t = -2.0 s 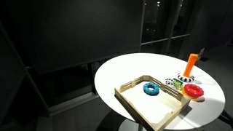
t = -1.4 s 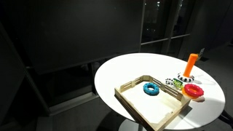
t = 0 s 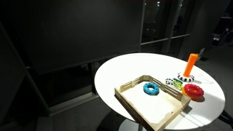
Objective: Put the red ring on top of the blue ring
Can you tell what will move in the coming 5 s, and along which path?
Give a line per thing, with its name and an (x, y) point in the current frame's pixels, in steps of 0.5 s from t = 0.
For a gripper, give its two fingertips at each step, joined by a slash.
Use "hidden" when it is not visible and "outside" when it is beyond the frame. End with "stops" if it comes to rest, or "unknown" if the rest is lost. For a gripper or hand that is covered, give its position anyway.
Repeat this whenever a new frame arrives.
red ring: (194, 90) (194, 90) (194, 90) (194, 90) (194, 90) (194, 90) (194, 90) (194, 90) (194, 88) (193, 83) (189, 81)
gripper: (227, 43)/(215, 46) (224, 52)/(209, 54) (223, 56)/(208, 58) (222, 61)/(207, 63) (217, 73)/(202, 76) (215, 82)/(200, 84) (214, 88)/(199, 90) (208, 90)/(196, 92) (201, 88)/(196, 89) (200, 84)/(195, 85) (196, 82)/(191, 83)

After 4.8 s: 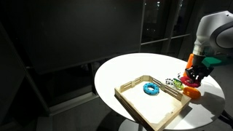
red ring: (190, 82) (188, 80) (185, 80) (182, 80) (174, 80) (163, 82) (156, 84) (154, 85) stops
gripper: (198, 83)/(192, 84) (195, 82)/(190, 82) (195, 82)/(190, 83) (191, 82)/(186, 83) (180, 80)/(176, 81) (169, 81)/(164, 82) (162, 84)/(157, 86) (161, 82)/(153, 85) (163, 80)/(151, 83) (168, 73)/(156, 77) (177, 68)/(166, 71)

